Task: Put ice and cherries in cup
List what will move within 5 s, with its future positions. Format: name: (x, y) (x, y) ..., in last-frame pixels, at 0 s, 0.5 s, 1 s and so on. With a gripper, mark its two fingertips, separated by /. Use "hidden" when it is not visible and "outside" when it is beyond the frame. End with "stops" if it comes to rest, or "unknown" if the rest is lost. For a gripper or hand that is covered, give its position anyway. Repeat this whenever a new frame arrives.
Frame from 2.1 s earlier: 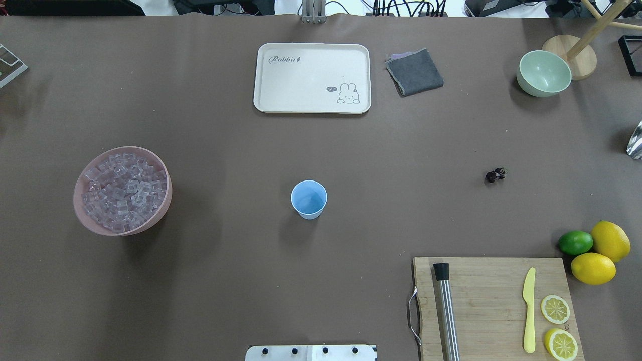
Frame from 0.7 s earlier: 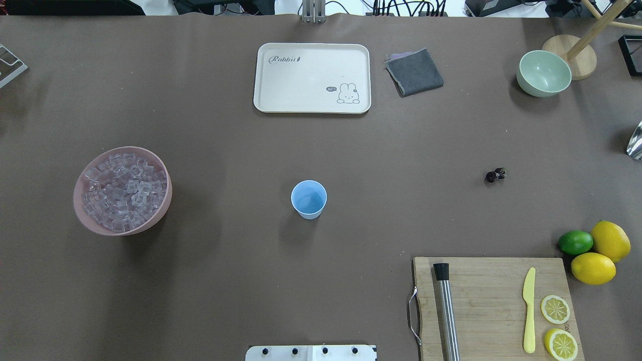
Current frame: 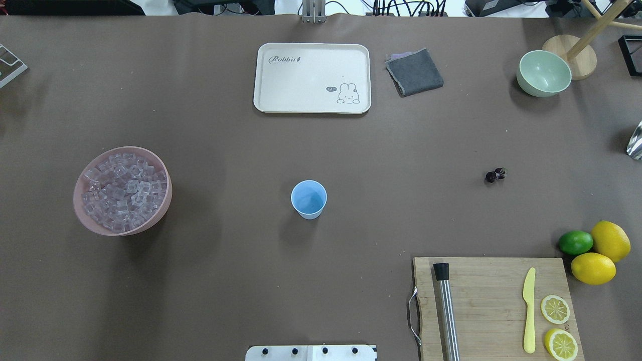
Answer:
robot's left gripper: outside outside outside outside outside/(25, 186) (76, 186)/(114, 183) (107, 194)/(141, 190) (108, 202)/(138, 198) (113, 206)/(139, 203) (120, 206)/(130, 205) (119, 196)/(130, 194)

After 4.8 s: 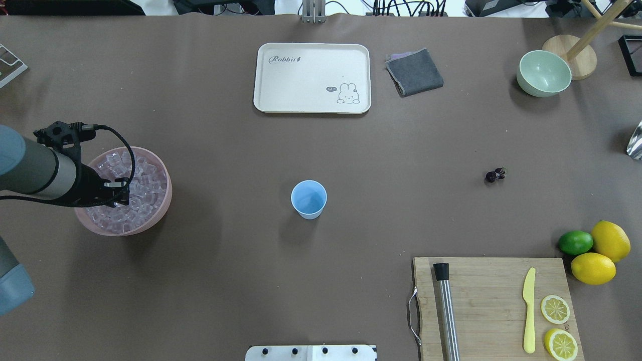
clear ice cube: hidden (187, 174) (232, 183) (284, 194) (308, 201) (311, 206) stops
robot's left gripper: (116, 202)/(127, 200) (167, 178)/(178, 176) (266, 176)/(277, 172) (298, 184)/(308, 181) (287, 198)/(325, 189) (229, 190)/(271, 183) (132, 182)/(173, 182) (88, 193)/(131, 195) (84, 191)/(126, 190) (63, 164)/(103, 152) (78, 159)/(109, 135)

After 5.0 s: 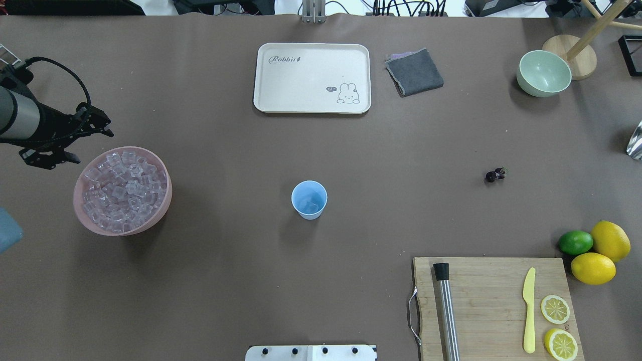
robot's left gripper: (77, 159)/(109, 136) (82, 172)/(110, 145) (73, 183)/(100, 156) (76, 189)/(102, 163) (84, 196)/(109, 171) (84, 194)/(106, 172) (75, 196)/(96, 174) (78, 188)/(97, 163) (76, 176)/(92, 151) (81, 175)/(95, 149) (80, 184)/(92, 156)

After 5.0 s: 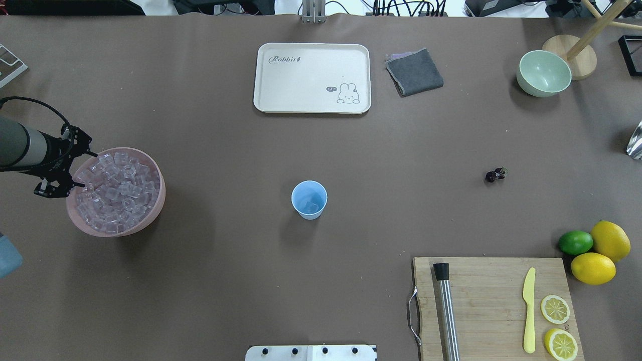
clear ice cube: (86, 176) (86, 176) (86, 177) (86, 177) (82, 177) (124, 173) (230, 182) hidden hidden (306, 201) (306, 201)
robot's left gripper: (80, 183)/(92, 156) (83, 186)/(94, 160) (82, 188)/(93, 164) (86, 184)/(91, 173) (83, 185)/(88, 174) (125, 180)/(130, 168) (245, 192)/(252, 181) (307, 194)/(315, 184) (310, 194)/(319, 184) (284, 194)/(313, 169) (187, 180)/(226, 169)

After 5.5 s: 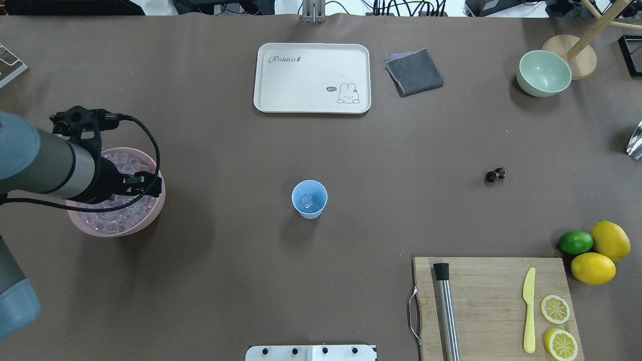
robot's left gripper: (115, 194)/(156, 192) (88, 204)/(127, 207) (92, 204)/(130, 208) (91, 192)/(127, 196) (98, 166)/(133, 169) (97, 171)/(131, 169) (97, 172)/(131, 168) (94, 170)/(128, 166) (92, 163)/(121, 159) stops

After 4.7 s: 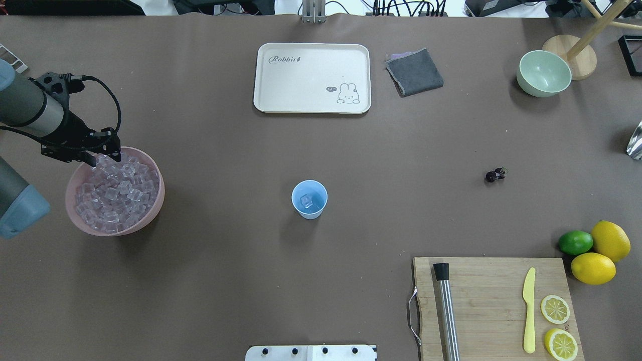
clear ice cube: (121, 174) (121, 174) (121, 174) (121, 174) (121, 174) (122, 176) (120, 176) (117, 175) (110, 164) (169, 167) (200, 169)
robot's left gripper: (95, 163)/(118, 158) (101, 163)/(112, 161) (102, 156)/(102, 156) (103, 163)/(113, 161) (97, 168)/(128, 164) (104, 176)/(134, 172) (119, 180)/(138, 177) (108, 172)/(128, 170) (100, 166)/(121, 162) (162, 170)/(183, 165) (247, 183)/(267, 177)

